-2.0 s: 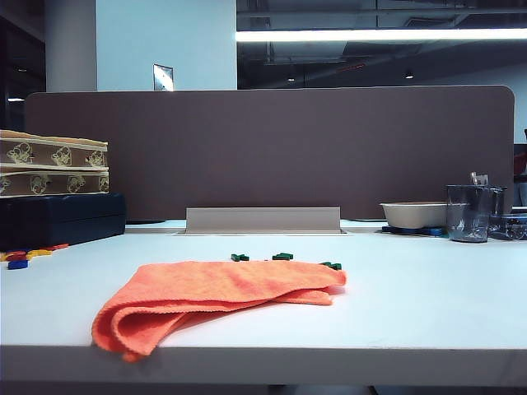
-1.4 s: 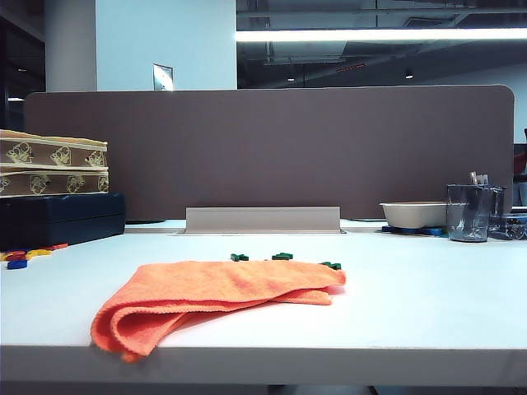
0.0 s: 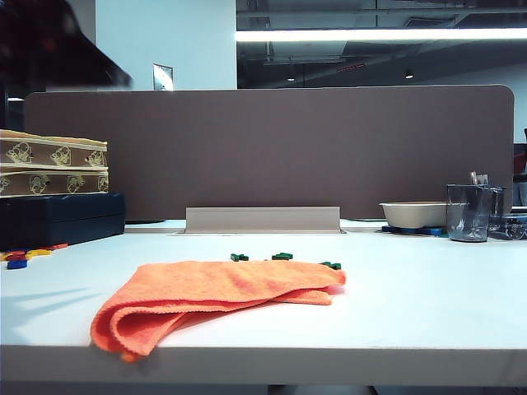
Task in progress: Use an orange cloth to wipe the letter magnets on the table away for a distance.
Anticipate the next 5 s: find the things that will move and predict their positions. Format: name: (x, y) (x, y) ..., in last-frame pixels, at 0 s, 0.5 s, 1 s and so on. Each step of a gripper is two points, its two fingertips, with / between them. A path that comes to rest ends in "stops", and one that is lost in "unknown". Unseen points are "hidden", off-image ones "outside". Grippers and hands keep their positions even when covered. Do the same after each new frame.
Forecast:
orange cloth: (206, 300) (206, 300) (206, 300) (206, 300) (204, 300) (211, 293) (313, 221) (381, 174) (385, 249) (317, 256) (246, 250)
green letter magnet: (240, 258) (240, 258) (240, 258) hidden (240, 258) (240, 258) hidden (240, 258) (240, 258) (223, 257) (181, 256)
green letter magnet: (329, 267) (329, 267) (329, 267) (329, 267) (329, 267) (329, 267) (329, 267) (329, 267) (318, 266) (287, 264) hidden
red letter magnet: (266, 264) (266, 264) (266, 264) hidden hidden hidden (266, 264) (266, 264) (266, 264) (244, 264) (192, 263)
robot's left gripper: (113, 83)/(127, 83) (151, 200)/(169, 204) (200, 208)/(223, 214) (228, 249)/(260, 261) (220, 270)/(251, 282) (237, 282)/(245, 284) (325, 174)/(327, 174) (373, 157)/(375, 157) (382, 232)/(384, 233) (323, 247)/(325, 247) (246, 246)/(248, 246)

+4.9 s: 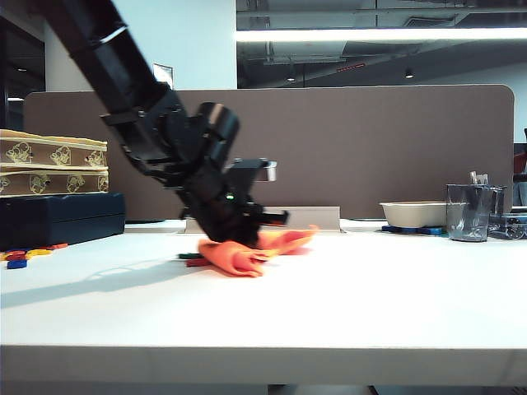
orange cloth: (254, 250) (182, 246) (132, 245) (79, 244) (128, 209) (169, 231) (114, 257) (88, 239) (149, 165) (229, 133) (243, 257)
green letter magnet: (188, 256) (126, 254) hidden hidden (48, 254) (48, 254) (48, 254) hidden hidden (48, 254) (48, 254)
red letter magnet: (198, 263) (139, 263) (108, 265) (63, 264) (56, 264) (56, 264) hidden (42, 263) stops
yellow letter magnet: (38, 253) (38, 253) (38, 253) (15, 254) (10, 254) stops
robot's left gripper: (256, 247)/(258, 247) (185, 236)/(187, 237) (141, 238)/(143, 239) (77, 238)/(80, 239) (143, 177)/(145, 177) (191, 221)/(193, 221) (116, 246)/(119, 246) (67, 235)/(69, 235) (146, 139)/(148, 139) (234, 121)/(236, 120) (240, 142)/(255, 136)

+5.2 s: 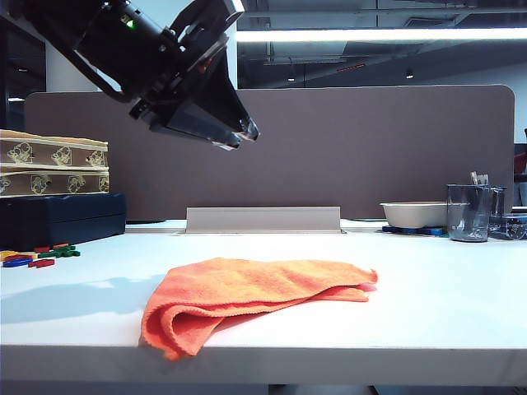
robot's left gripper: (239, 143)/(256, 136) (203, 40)/(223, 27) outside outside outside outside/(1, 69) outside outside outside outside outside

